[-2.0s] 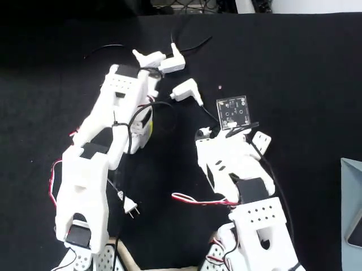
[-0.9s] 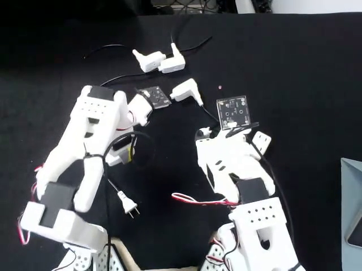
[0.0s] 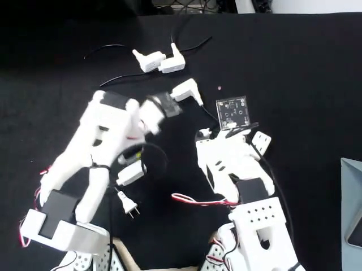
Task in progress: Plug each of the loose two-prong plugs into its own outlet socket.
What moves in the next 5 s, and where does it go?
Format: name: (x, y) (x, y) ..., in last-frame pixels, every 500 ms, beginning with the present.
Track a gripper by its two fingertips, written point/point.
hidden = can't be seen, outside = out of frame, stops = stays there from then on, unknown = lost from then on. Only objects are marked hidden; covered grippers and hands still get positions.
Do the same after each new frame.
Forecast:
white outlet socket with black cord: (132, 173) (132, 173) hidden (132, 173) hidden (144, 184) (144, 183) (137, 168) (133, 160) stops
white two-prong plug with black cord: (207, 133) (207, 134) (206, 134) (206, 134) (206, 134) (206, 134) (206, 134) (206, 134) (194, 138) (163, 146) (138, 148)
left gripper: (137, 158)/(127, 150) (130, 159)/(119, 151) (137, 178)/(127, 168) (121, 174)/(111, 164) (139, 188)/(128, 176) (152, 193)/(141, 180) (155, 189)/(144, 177) (147, 173)/(135, 163) (133, 159)/(118, 149) (103, 152)/(81, 149) (84, 149)/(59, 155)
right gripper: (199, 135)/(208, 131) (199, 136)/(208, 132) (199, 136)/(208, 132) (199, 136)/(208, 132) (199, 136)/(208, 132) (199, 136)/(208, 132) (199, 136)/(208, 132) (199, 136)/(208, 132) (186, 141)/(195, 136) (157, 150)/(165, 144) (134, 155)/(142, 147)

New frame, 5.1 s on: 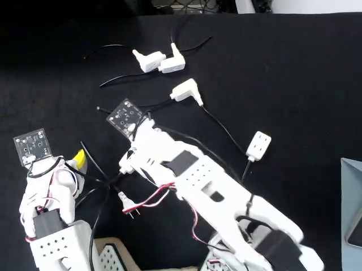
white outlet socket with black cord: (132, 159) (132, 159) (132, 159) (132, 159) (132, 159) (132, 158) (132, 156) (162, 108) stops
white two-prong plug with black cord: (135, 148) (133, 147) (137, 145) hidden hidden hidden hidden hidden hidden (170, 100) (170, 100)
left gripper: (83, 149)/(58, 156) (83, 149)/(58, 156) (83, 149)/(58, 156) (83, 149)/(58, 156) (83, 149)/(58, 156) (83, 149)/(58, 156) (83, 149)/(58, 156) (82, 149)/(57, 157) (69, 151)/(45, 159) (58, 152)/(34, 163) (58, 152)/(34, 163)
right gripper: (132, 155)/(139, 147) (130, 154)/(137, 146) (133, 151)/(140, 144) (133, 152)/(141, 145) (133, 153)/(141, 146) (134, 154)/(141, 147) (134, 152)/(141, 145) (166, 105)/(176, 101) (152, 124)/(168, 117) (123, 192)/(135, 181) (123, 205)/(134, 197)

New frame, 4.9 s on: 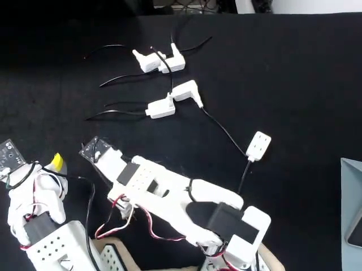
white two-prong plug with black cord: (128, 204) hidden hidden hidden hidden hidden hidden hidden hidden (153, 153) (174, 144)
left gripper: (58, 152)/(34, 163) (58, 152)/(34, 163) (58, 152)/(34, 162) (60, 152)/(36, 161) (61, 151)/(37, 161) (61, 151)/(37, 161) (61, 151)/(37, 161) (73, 147)/(47, 156) (93, 140)/(64, 147) (111, 135)/(80, 140) (126, 135)/(95, 136)
right gripper: (123, 205)/(135, 196) (124, 205)/(133, 198) (129, 197)/(137, 190) (149, 169)/(157, 163) (156, 159)/(165, 154) (156, 162)/(165, 156) (159, 166)/(167, 161) (156, 167)/(164, 161) (147, 166)/(156, 159) (150, 160)/(159, 153) (169, 149)/(178, 143)

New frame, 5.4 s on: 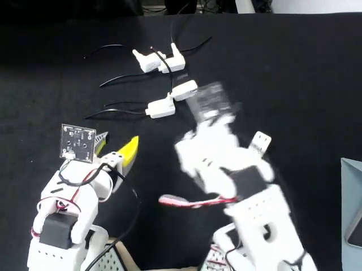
white two-prong plug with black cord: (191, 137) (248, 116) (244, 129) (238, 136) (231, 144) (229, 145) (226, 146) (223, 147) (221, 146) (206, 141) (178, 140)
white outlet socket with black cord: (259, 146) hidden (259, 146) (259, 146) (259, 146) (258, 148) (258, 150) (257, 152) hidden (144, 138) (132, 147)
left gripper: (138, 135)/(108, 132) (178, 153)/(150, 139) (190, 142)/(163, 129) (217, 156)/(197, 142) (244, 171)/(231, 156) (243, 171)/(232, 159) (242, 171)/(234, 163) (241, 172)/(235, 166) (186, 167)/(181, 162) (130, 172)/(124, 169) (131, 171)/(121, 168)
right gripper: (184, 141)/(194, 135) (239, 109)/(250, 108) (234, 120)/(246, 118) (227, 128)/(239, 125) (221, 136)/(231, 133) (218, 138)/(229, 134) (215, 139)/(226, 135) (212, 141)/(223, 136) (210, 140)/(221, 135) (194, 138)/(206, 133) (167, 140)/(178, 135)

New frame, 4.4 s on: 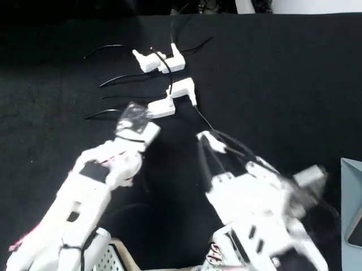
white two-prong plug with black cord: (212, 142) (180, 141) (168, 139) (157, 138) (152, 142) (146, 146) (136, 143) hidden hidden hidden hidden
white outlet socket with black cord: (147, 136) (132, 147) (132, 147) (132, 147) (133, 148) stops
left gripper: (130, 172)/(124, 169) (130, 170)/(123, 168) (133, 174)/(116, 170) (132, 176)/(108, 171) (118, 171)/(92, 167) (104, 165)/(77, 162) (101, 158)/(72, 158) stops
right gripper: (201, 137)/(212, 132) (169, 140)/(180, 135) (159, 141)/(169, 136) (150, 143)/(159, 137) (145, 147)/(154, 140) (140, 150)/(149, 144) (131, 149)/(140, 142) (134, 148)/(142, 141) (136, 148)/(144, 142) stops

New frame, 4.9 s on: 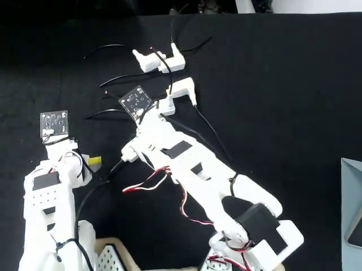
white outlet socket with black cord: (135, 149) (135, 150) (136, 151) (149, 137) (167, 118) stops
left gripper: (102, 159)/(72, 158) (102, 159)/(72, 158) (102, 159)/(72, 158) (102, 159)/(72, 158) (101, 159)/(72, 158) (91, 160)/(70, 158) (78, 156)/(68, 156) (88, 154)/(80, 154) (95, 165)/(88, 164) (94, 177)/(88, 176) (93, 179)/(87, 177)
right gripper: (138, 148)/(147, 141) (138, 150)/(147, 143) (138, 151)/(147, 144) (152, 136)/(160, 130) (169, 118)/(179, 112) (174, 127)/(187, 120) (196, 143)/(207, 139) (204, 158)/(212, 154) (207, 172)/(214, 169) (212, 188)/(218, 186) (212, 188)/(218, 186)

